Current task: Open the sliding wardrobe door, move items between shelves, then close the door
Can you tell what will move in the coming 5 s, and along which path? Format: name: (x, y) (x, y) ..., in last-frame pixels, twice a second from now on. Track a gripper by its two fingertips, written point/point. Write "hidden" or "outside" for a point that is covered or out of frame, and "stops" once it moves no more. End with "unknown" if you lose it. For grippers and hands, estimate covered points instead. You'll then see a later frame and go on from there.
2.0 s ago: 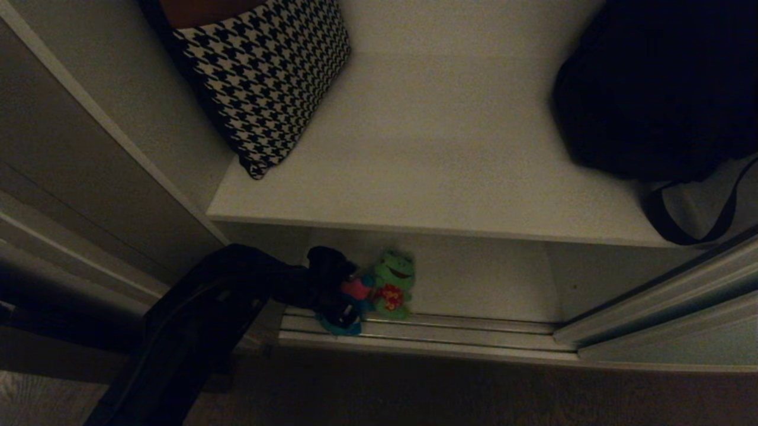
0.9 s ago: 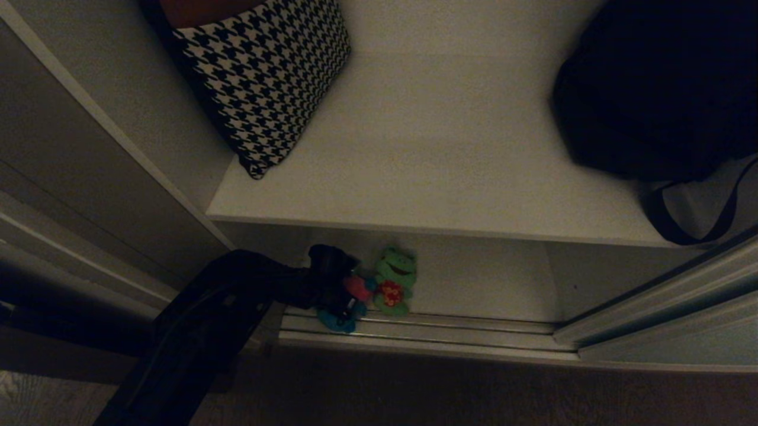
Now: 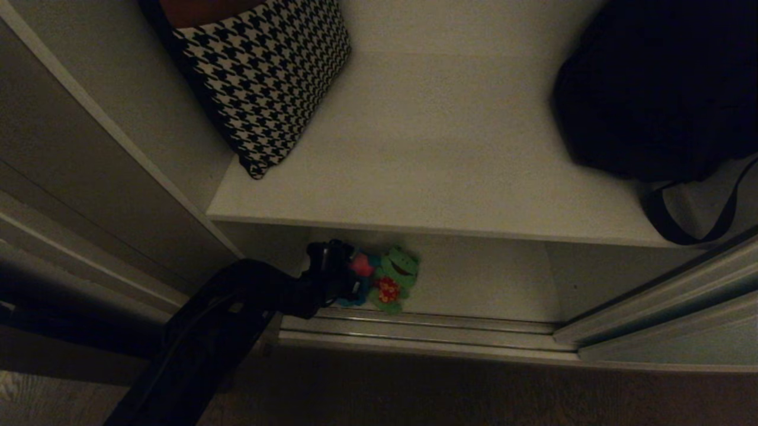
robot's left gripper: (349, 272)/(354, 274) (342, 264)/(361, 272) (337, 247)/(365, 259) (340, 257)/(358, 264) (333, 279)/(333, 279) (284, 287)/(285, 287) (146, 297)/(147, 297) outside outside stops

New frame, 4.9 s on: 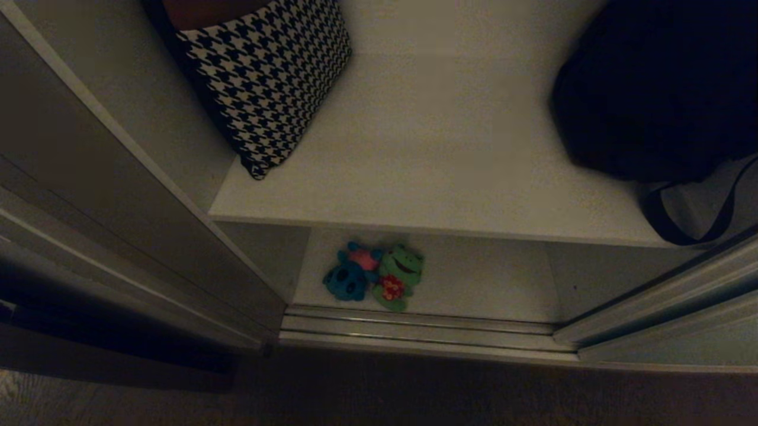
blue and pink plush toy: (352, 272) (352, 272) (353, 266) (353, 244) (353, 231) stops
green frog plush toy: (398, 276) (398, 275) (397, 270) (396, 247) (396, 233) stops
frosted sliding wardrobe door: (701, 337) (701, 337) (700, 328) (695, 289) (692, 265) stops

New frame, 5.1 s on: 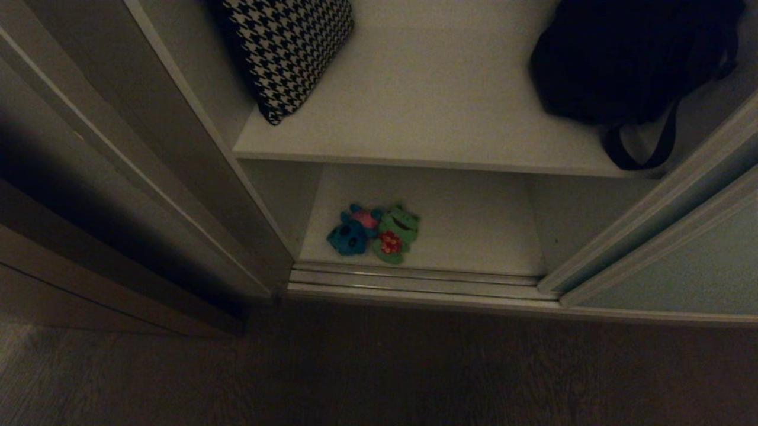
frosted sliding wardrobe door: (692, 265) (692, 265) (692, 265) (692, 265) (692, 265) (692, 265) (692, 265) (686, 254) (681, 243) (673, 225) (661, 200)
robot's right gripper: outside outside outside outside outside outside outside outside outside (717, 134)/(718, 135) (656, 150)/(657, 150)

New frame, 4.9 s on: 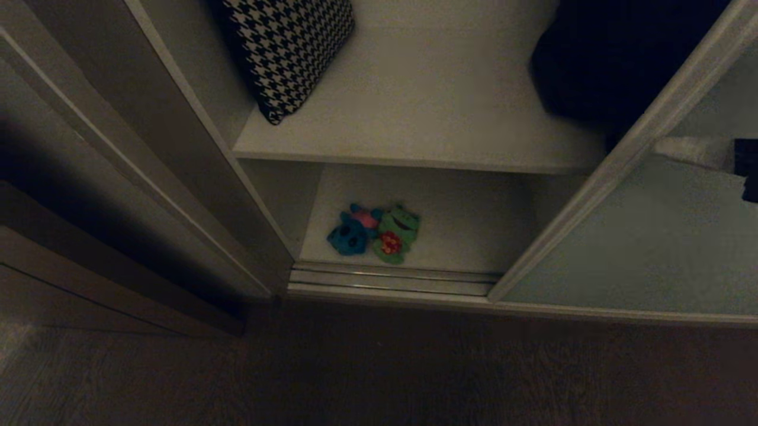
frosted sliding wardrobe door: (664, 205) (651, 187) (646, 183) (643, 181) (636, 177) (621, 170) (607, 163) (566, 155) (520, 147) (481, 141) (452, 138)
robot's right gripper: (660, 143)/(660, 143) (713, 133)/(714, 132) outside (706, 2)/(708, 1) (656, 17)/(657, 16) (633, 18)/(635, 17) (543, 11)/(545, 10) (546, 17)/(548, 16) outside outside outside

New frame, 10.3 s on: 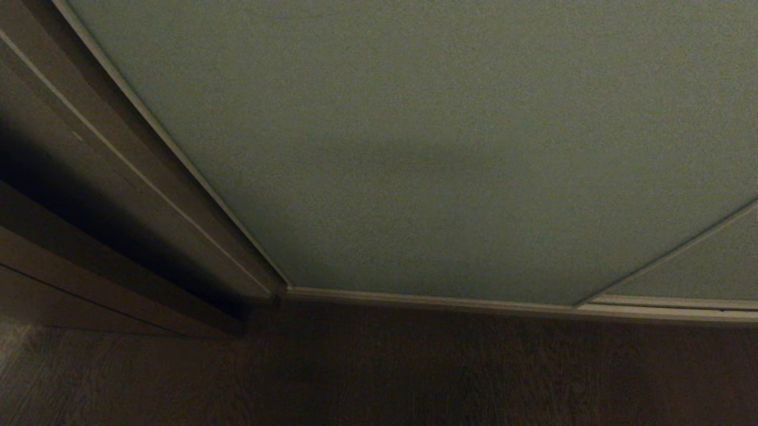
frosted sliding wardrobe door: (436, 137) (436, 137) (436, 137) (436, 137) (436, 137) (436, 137) (438, 137) (446, 138) (462, 140) (496, 144) (515, 147)

